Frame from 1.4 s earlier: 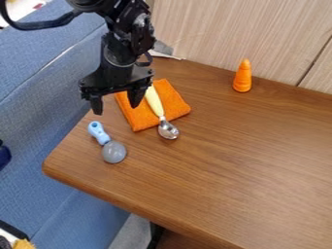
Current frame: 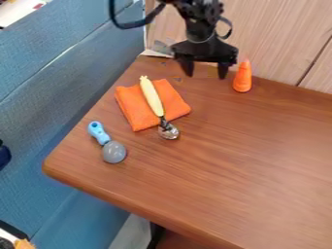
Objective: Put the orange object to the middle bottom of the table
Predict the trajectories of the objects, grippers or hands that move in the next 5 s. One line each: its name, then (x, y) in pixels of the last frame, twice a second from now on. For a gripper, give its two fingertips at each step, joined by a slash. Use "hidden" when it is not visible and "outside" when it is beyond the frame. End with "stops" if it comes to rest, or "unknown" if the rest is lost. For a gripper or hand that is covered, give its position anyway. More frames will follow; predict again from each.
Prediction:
orange toy carrot: (242, 77) (242, 77) (242, 77) (242, 77) (241, 75) (232, 84) (211, 114) (185, 157) (178, 166) (178, 167) (180, 167)
black robot gripper: (190, 76)/(222, 78) (217, 75)/(249, 79) (228, 77)/(258, 82) (231, 81)/(250, 86) (230, 80)/(249, 84) (221, 88)/(241, 93) (199, 116)/(221, 124) (173, 158)/(195, 171) (163, 176)/(187, 190) (158, 177)/(191, 194) (163, 163)/(199, 180)

